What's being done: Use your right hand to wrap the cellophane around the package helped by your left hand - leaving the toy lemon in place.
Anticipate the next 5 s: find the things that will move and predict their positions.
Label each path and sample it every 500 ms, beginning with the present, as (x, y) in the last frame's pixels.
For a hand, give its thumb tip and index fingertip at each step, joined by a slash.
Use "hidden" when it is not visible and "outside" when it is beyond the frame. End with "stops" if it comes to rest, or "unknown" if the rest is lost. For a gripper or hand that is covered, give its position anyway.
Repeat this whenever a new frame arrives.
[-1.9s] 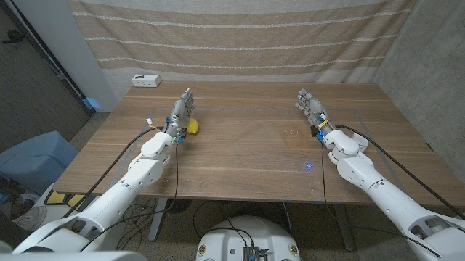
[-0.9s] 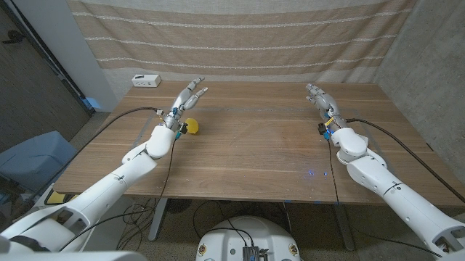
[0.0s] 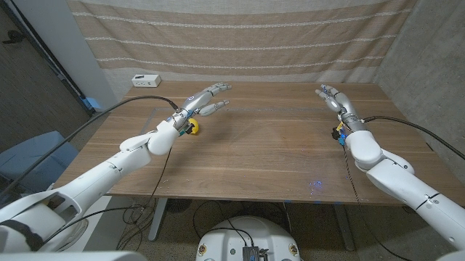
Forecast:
left hand: (229, 102)/(232, 87) (237, 110)/(242, 95) (243, 118)/(250, 103) (248, 126)/(254, 113) (249, 132)/(255, 122) (249, 137)/(254, 129) (248, 140)/(252, 134) (247, 143)/(250, 139) (245, 145)/(247, 142) stops
right hand: (315, 91)/(321, 86) (324, 97)/(332, 90) (334, 107)/(345, 99) (345, 118)/(355, 108) (350, 124)/(362, 115) (350, 130)/(363, 122) (347, 133)/(361, 127) (343, 136)/(358, 132) (341, 137)/(356, 134) (340, 139)/(354, 135) (340, 136)/(353, 131)

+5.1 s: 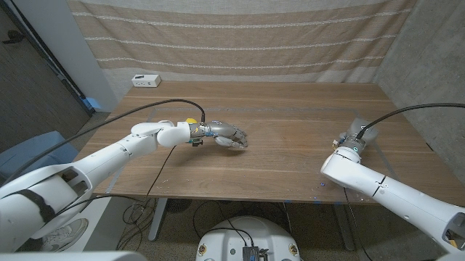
right hand: (340, 135)/(353, 130) (335, 127)/(347, 117) (322, 124)/(329, 112) (310, 123)/(313, 109) (300, 128)/(301, 114) (292, 132)/(292, 118) (289, 134)/(289, 122) (286, 136)/(287, 126) (279, 135)/(285, 127) (279, 131)/(289, 123) (299, 117)/(306, 112)

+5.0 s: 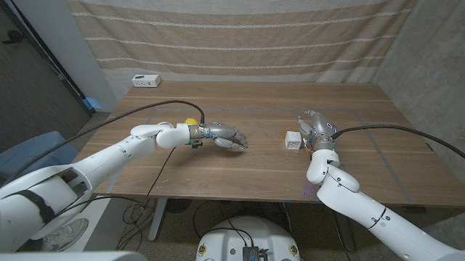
right hand: (299, 117)/(306, 112) (318, 120)/(327, 113) (325, 128)/(337, 120) (324, 134)/(336, 132) (324, 136)/(335, 135) (323, 138)/(333, 136) (320, 138)/(327, 135) (319, 135)/(324, 131) (319, 126)/(321, 122) (314, 121)/(314, 116) (307, 120)/(304, 115)

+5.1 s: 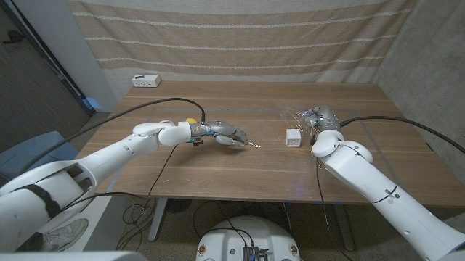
small white cube package: (294, 138) (291, 137) (286, 136) (279, 137) (278, 136) (273, 136) (268, 136) (264, 135) stops
clear cellophane sheet: (276, 138) (274, 140) (271, 142) (266, 144) (263, 146) (261, 148) (259, 149) stops
left hand: (244, 145)/(248, 144) (244, 145)/(248, 144) (243, 145)/(248, 143) (243, 144)/(248, 143) (243, 144)/(246, 142) (241, 143)/(244, 139) (239, 141)/(241, 137) (237, 138)/(238, 133) (235, 125)/(235, 121) (230, 115)/(233, 106) (239, 125)/(240, 118)
right hand: (305, 120)/(302, 115) (298, 120)/(294, 114) (291, 120)/(290, 113) (286, 110)/(290, 107) (284, 101)/(290, 100) (284, 99)/(288, 96) (284, 98)/(287, 92) (284, 97)/(286, 89) (285, 97)/(287, 90) (283, 99)/(286, 91) (285, 121)/(290, 108)

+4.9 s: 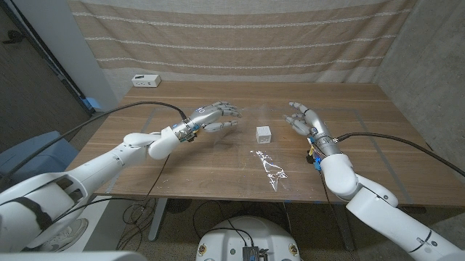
left hand: (238, 123)/(240, 115) (240, 132)/(240, 127) (240, 136)/(240, 132) stops
right hand: (284, 117)/(290, 104) (288, 138)/(292, 121) (292, 151)/(296, 135) (290, 156)/(300, 149) (281, 164)/(293, 159) (276, 165)/(287, 159) (285, 171)/(298, 164) (292, 173)/(305, 167) (289, 175)/(300, 169) (288, 177)/(295, 170) (289, 175)/(293, 168)

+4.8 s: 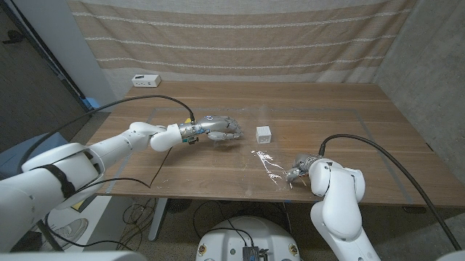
small white cube package: (264, 134) (262, 132) (264, 129) (260, 126) (259, 131) (252, 130) (255, 128) stops
clear cellophane sheet: (257, 150) (257, 148) (262, 144) (256, 140) (248, 135) (247, 129) (246, 124) (239, 122) (235, 120) stops
left hand: (240, 136)/(241, 133) (239, 136)/(240, 133) (238, 135)/(240, 132) (238, 135)/(239, 132) (237, 136)/(238, 132) (238, 136)/(239, 133) (238, 137)/(238, 133) (238, 138)/(238, 134) (237, 138)/(236, 134) (235, 134)/(235, 131) (232, 130)/(234, 128)
right hand: (287, 179)/(291, 171) (291, 170)/(295, 164) (302, 159)/(306, 154) (279, 156)/(283, 151) (257, 148)/(260, 143) (268, 127)/(270, 115) (270, 125)/(270, 108) (258, 111)/(256, 97) (251, 104)/(248, 90) (247, 103)/(246, 93) (243, 102)/(244, 96)

